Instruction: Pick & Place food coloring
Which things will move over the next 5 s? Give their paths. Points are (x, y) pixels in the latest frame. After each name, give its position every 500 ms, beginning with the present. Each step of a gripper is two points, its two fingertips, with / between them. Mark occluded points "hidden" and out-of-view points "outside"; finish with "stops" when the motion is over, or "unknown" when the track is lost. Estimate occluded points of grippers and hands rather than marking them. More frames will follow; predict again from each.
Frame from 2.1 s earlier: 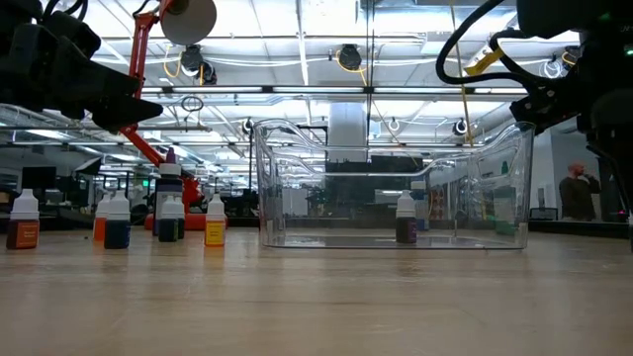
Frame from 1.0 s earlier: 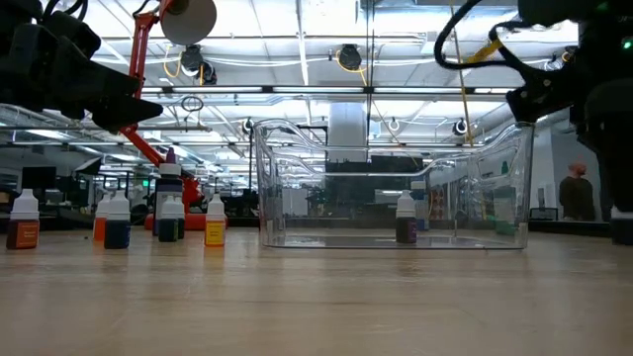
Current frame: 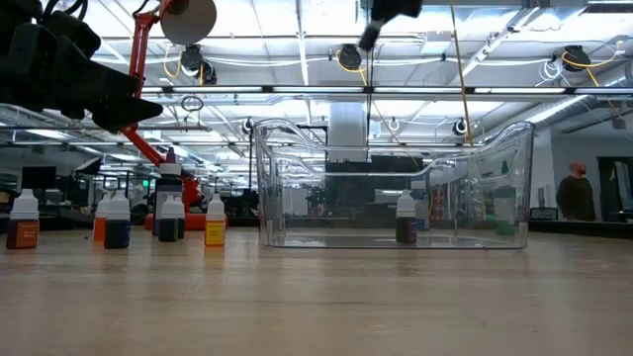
dark food coloring bottle: (371, 34) (399, 154) (402, 206) (402, 218) (400, 218) (400, 218) (400, 218) (399, 218) (394, 218) stops
clear plastic bin: (394, 190) (394, 190) (394, 190) (394, 190) (394, 190) (394, 190) (394, 190) (391, 189) (384, 188) (379, 188) (379, 188)
purple food coloring bottle: (405, 218) (405, 218) (405, 218) (405, 218) (405, 218) (405, 218) (405, 218) (405, 218) (399, 218) (392, 219) (392, 219)
robot's right gripper: (382, 24)/(382, 27) (404, 152)/(404, 152) (412, 197)/(412, 197) (408, 201)/(407, 200) (463, 126)/(465, 132) outside (624, 161)/outside (594, 165)/(613, 165) (565, 132)/(565, 132) outside outside

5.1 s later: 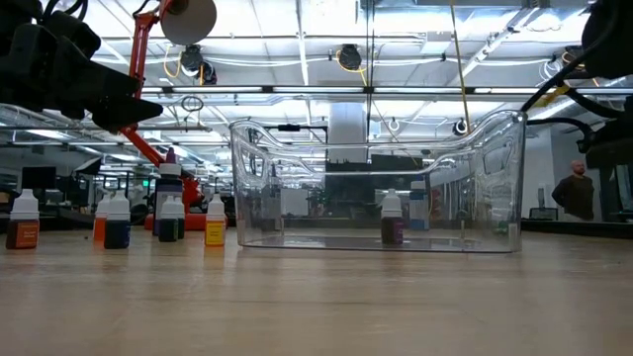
robot's right gripper: outside (615, 214)/(615, 214) (567, 233)/(567, 233) (531, 223)/(531, 223) (504, 192)/(504, 192) (553, 110)/(553, 110) outside (619, 211)/(598, 210) (628, 240)/(606, 237) outside/(614, 227) outside/(620, 217)

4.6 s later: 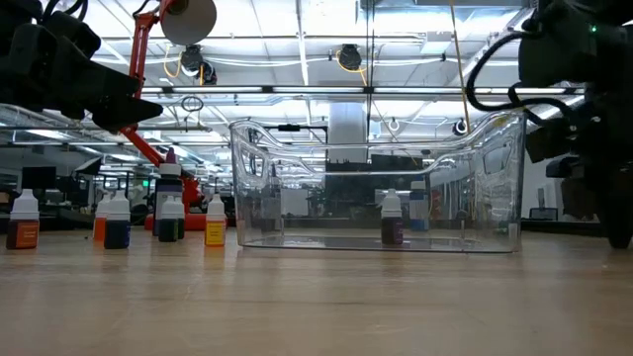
orange-yellow food coloring bottle: hidden (630, 237) (631, 237) hidden (588, 211) (476, 107) (431, 51) (399, 30) (381, 25) (375, 18) (372, 13)
robot's left gripper: (166, 109)/(144, 84) (166, 109)/(144, 84) (166, 109)/(144, 84) (166, 109)/(144, 84) (166, 109)/(144, 84) (166, 109)/(144, 84) (167, 104)/(145, 79) (169, 88)/(154, 49) (166, 111)/(166, 75) (183, 110)/(177, 69) (258, 80)/(263, 53)
robot's right gripper: (631, 228)/(611, 224) outside/(621, 217) (631, 223)/(617, 218) outside (561, 199)/(558, 198) (456, 88)/(455, 88) outside/(406, 0) outside/(401, 2) (377, 10)/(375, 12) outside/(377, 1) outside

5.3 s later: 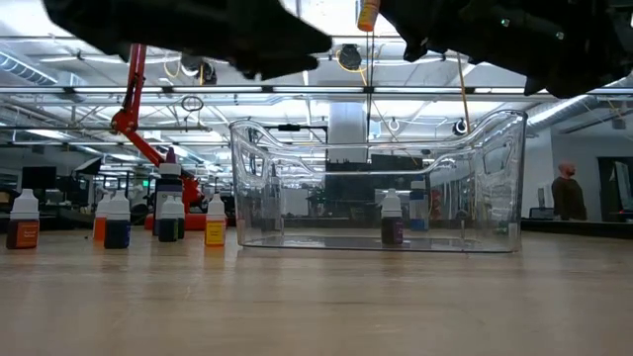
robot's left gripper: (325, 56)/(339, 36) (356, 15)/outside (357, 22)/outside (367, 45)/(381, 6) (366, 42)/(380, 5) (369, 35)/(377, 13) (378, 20)/outside (379, 34)/(386, 13) (379, 39)/(386, 20) (379, 34)/(386, 14) (379, 31)/(386, 12)

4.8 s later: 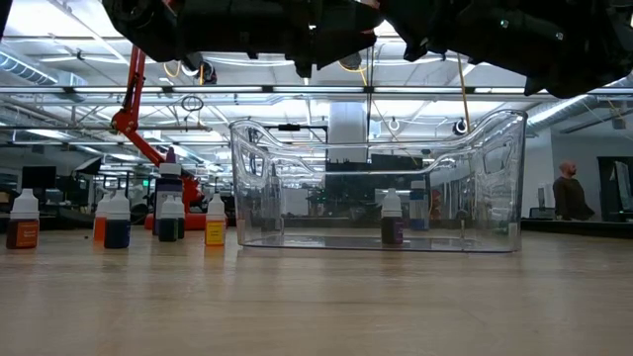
orange-yellow food coloring bottle: (369, 12) (369, 12) (369, 13) (329, 43) (313, 62) (302, 78) (295, 87) (294, 88) (299, 90) (334, 77) (394, 92)
robot's left gripper: (379, 32)/(386, 12) (379, 31)/(386, 12) (382, 25)/(384, 20) (342, 64)/(344, 62) (291, 114)/(292, 112) (294, 112)/(294, 110) (295, 110)/(295, 108) (295, 111)/(295, 109) (295, 110)/(295, 108) (306, 82)/(306, 71) (300, 48)/(300, 35)
robot's right gripper: outside outside outside outside (340, 42)/(339, 51) (318, 80)/(318, 85) (307, 82)/(307, 87) (308, 82)/(307, 87) (308, 84)/(308, 86) (343, 63)/(342, 65) (416, 70)/(414, 71)

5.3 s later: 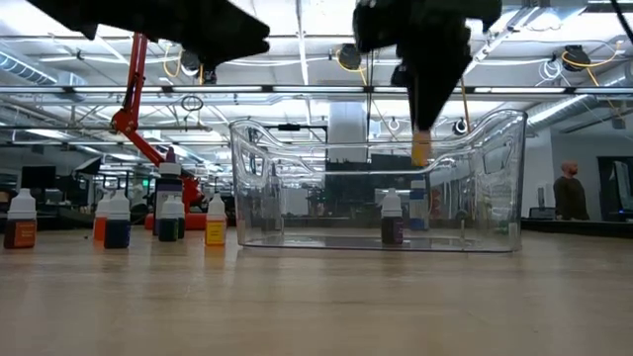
orange-yellow food coloring bottle: (421, 144) (421, 198) (427, 210) (431, 220) stops
robot's left gripper: (274, 42)/(274, 26) (264, 34)/(261, 16) (264, 35)/(260, 17) (264, 34)/(260, 18) (264, 33)/(261, 16) (262, 42)/(257, 25) (239, 18)/(232, 1) (224, 10)/outside (225, 6)/outside (225, 8)/outside (222, 33)/(216, 15)
robot's right gripper: (428, 126)/(426, 127) (432, 182)/(430, 182) (438, 202)/(435, 202) (439, 210)/(435, 210) (436, 181)/(433, 184) (430, 67)/(428, 72) (491, 64)/(486, 70) (509, 61)/(503, 67) (501, 73)/(495, 78) (487, 107)/(483, 111) (486, 106)/(482, 110)

